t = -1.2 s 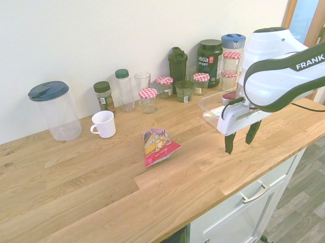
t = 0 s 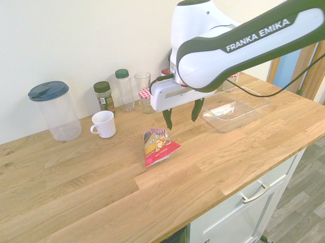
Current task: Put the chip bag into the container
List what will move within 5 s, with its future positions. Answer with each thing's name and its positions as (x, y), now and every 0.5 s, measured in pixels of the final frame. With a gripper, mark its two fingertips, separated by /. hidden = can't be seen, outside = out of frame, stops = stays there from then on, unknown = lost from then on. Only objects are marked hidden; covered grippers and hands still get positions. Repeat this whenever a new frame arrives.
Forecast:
red chip bag: (158, 146) (158, 146) (158, 146) (158, 147) (159, 148) (161, 148) (164, 148) (163, 147) (170, 133) (208, 106) (247, 82)
robot gripper: (170, 130)/(193, 121) (154, 126)/(176, 118) (152, 129)/(173, 122) (151, 135)/(172, 129) (149, 138)/(168, 134) (153, 138)/(165, 135) (159, 136)/(164, 135) (162, 133)/(163, 133) (167, 113)/(169, 113) (205, 86)/(207, 86) (243, 64)/(245, 64)

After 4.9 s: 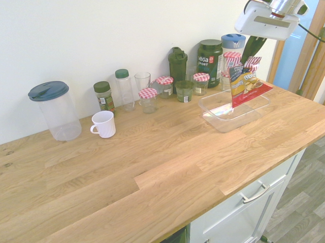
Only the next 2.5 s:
red chip bag: (246, 82) (253, 80) (253, 88) (252, 91) (251, 95) (252, 95)
robot gripper: (242, 64)/(244, 64) (249, 63)/(251, 63) (249, 72)/(251, 72) (249, 76)/(251, 77) (248, 80)/(250, 81) (249, 81)/(251, 82)

